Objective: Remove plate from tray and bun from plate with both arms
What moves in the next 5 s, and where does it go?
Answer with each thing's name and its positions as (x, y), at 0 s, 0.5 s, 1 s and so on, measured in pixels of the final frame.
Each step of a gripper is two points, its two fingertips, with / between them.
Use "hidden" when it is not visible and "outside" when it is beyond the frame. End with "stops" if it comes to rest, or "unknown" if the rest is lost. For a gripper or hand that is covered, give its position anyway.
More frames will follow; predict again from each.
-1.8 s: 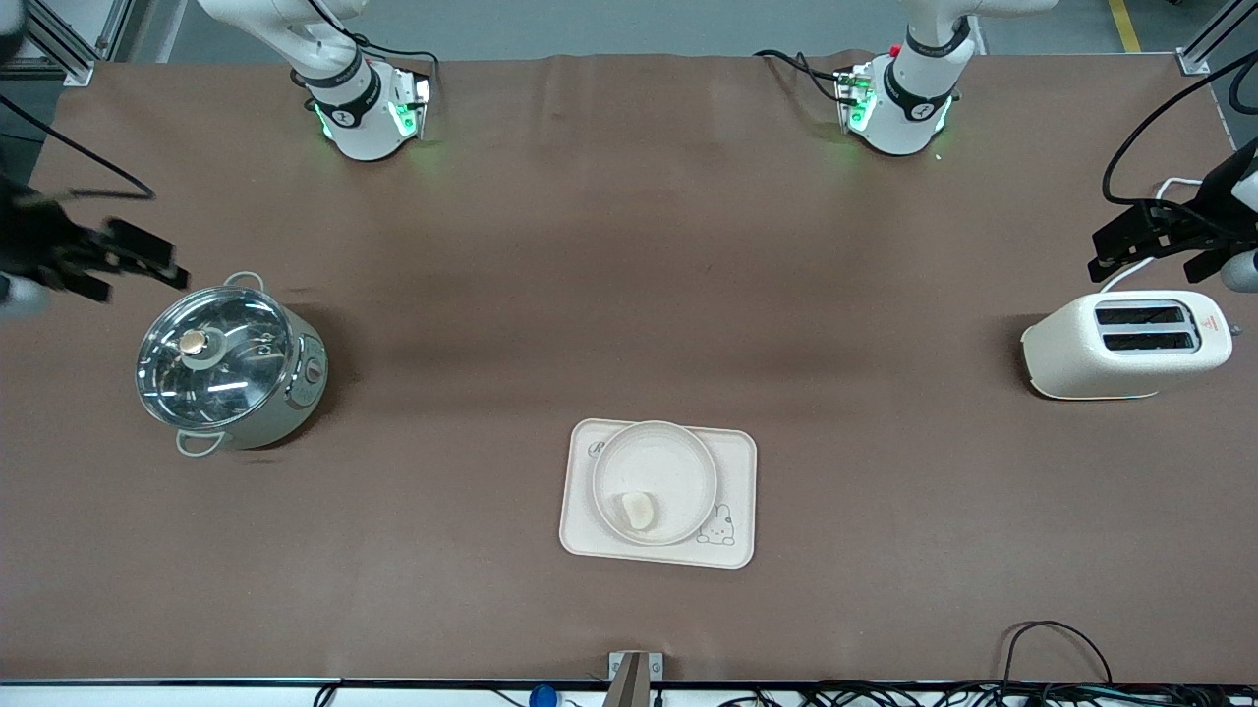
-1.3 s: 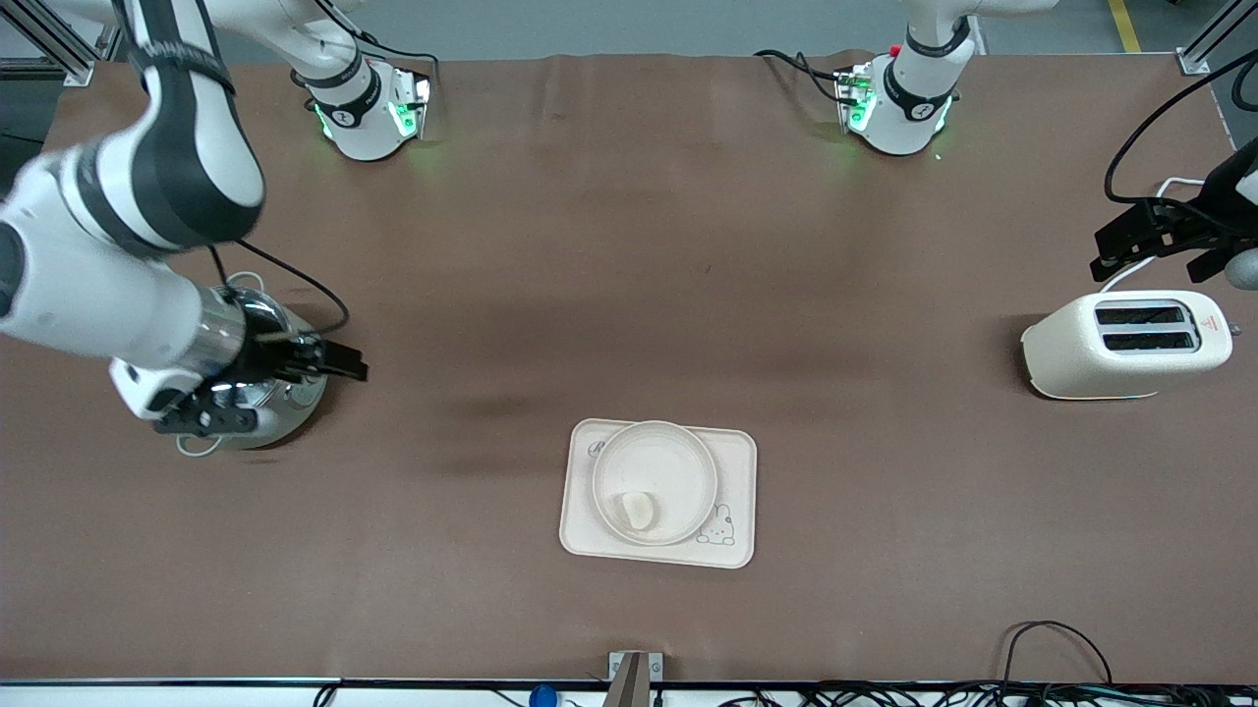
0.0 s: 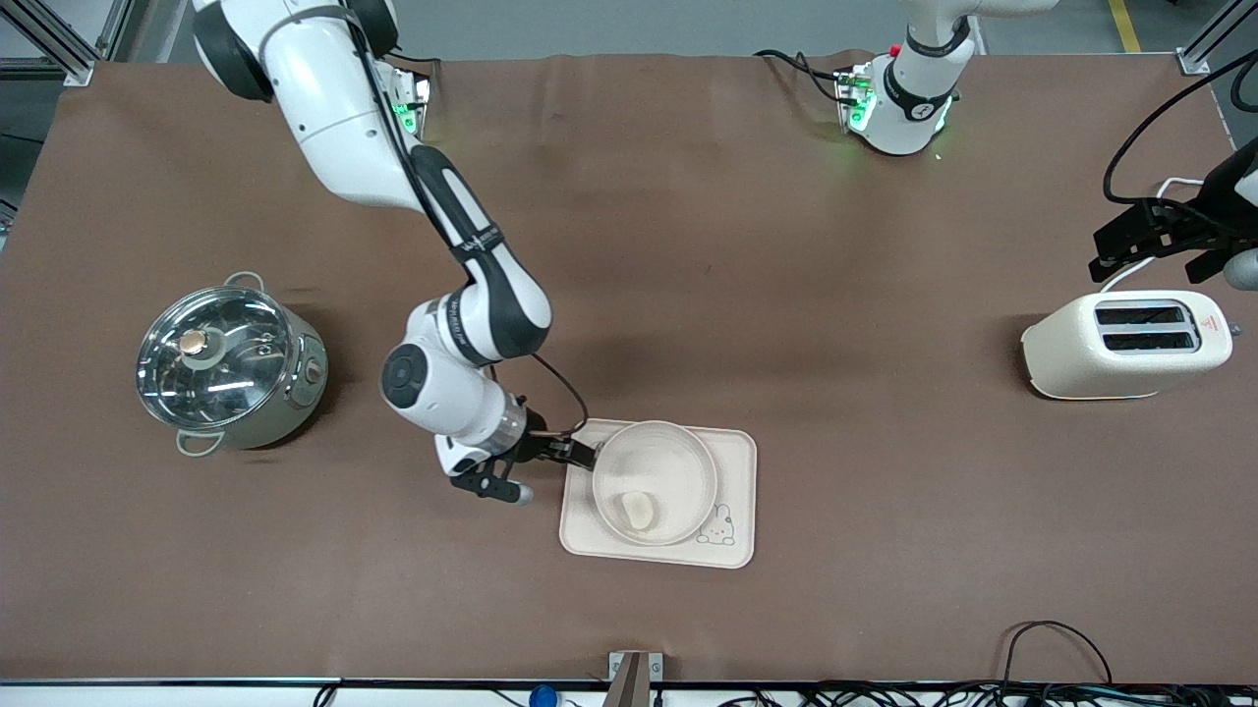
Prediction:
round white plate: (655, 481) (655, 481) (655, 481) (655, 479) (655, 478) (657, 448) (660, 399) (664, 358) (669, 345) stops
small pale bun: (637, 511) (637, 511) (637, 510) (637, 508) (637, 506) (640, 476) (646, 428) (653, 387) (663, 373) stops
robot's left gripper: (1097, 274)/(1186, 275) (1097, 274)/(1186, 275) (1097, 274)/(1186, 275) (1097, 274)/(1186, 275) (1097, 274)/(1186, 275) (1098, 274)/(1186, 275) (1097, 275)/(1186, 276) (1097, 275)/(1186, 276) (1095, 274)/(1184, 275) (996, 263)/(1076, 268) (756, 321)/(824, 323)
robot's right gripper: (544, 456)/(589, 466) (572, 467)/(617, 476) (581, 469)/(617, 476) (589, 471)/(612, 473) (592, 470)/(606, 471) (594, 474)/(596, 474) (603, 422)/(605, 422) (608, 356)/(610, 355) (610, 345)/(626, 343) (556, 349)/(604, 346) (405, 371)/(459, 369)

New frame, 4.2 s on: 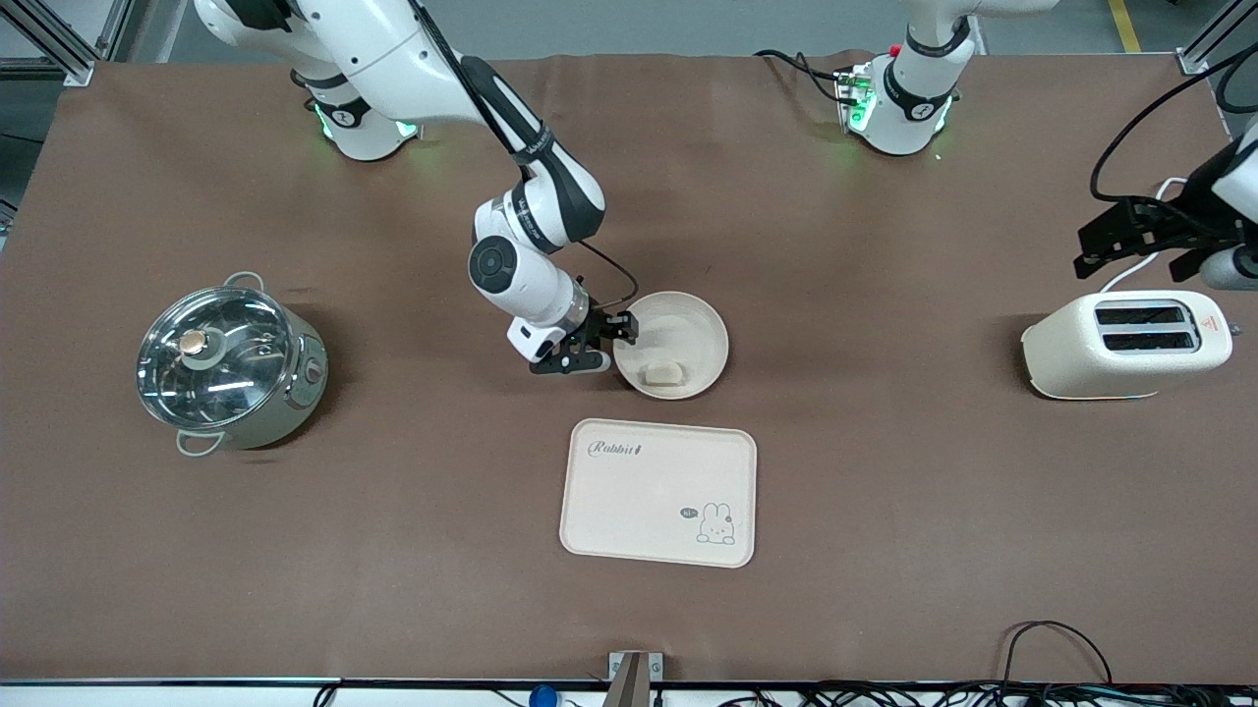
small pale bun: (664, 371) (664, 371) (664, 371) hidden hidden hidden hidden hidden hidden hidden (869, 416)
robot's left gripper: (1081, 271)/(1169, 274) (898, 273)/(973, 278) (700, 357)/(763, 355) (647, 386)/(701, 380) (635, 378)/(685, 373) (650, 378)/(677, 374) (680, 378)/(688, 377) (812, 409)/(820, 410) (851, 420)/(877, 423) (895, 438)/(955, 444) (1005, 330)/(1088, 332)
robot's right gripper: (600, 344)/(631, 340) (505, 356)/(553, 356) (309, 359)/(371, 359) (120, 301)/(195, 295) (10, 231)/(102, 230) (21, 229)/(112, 227) (28, 239)/(120, 235) stops

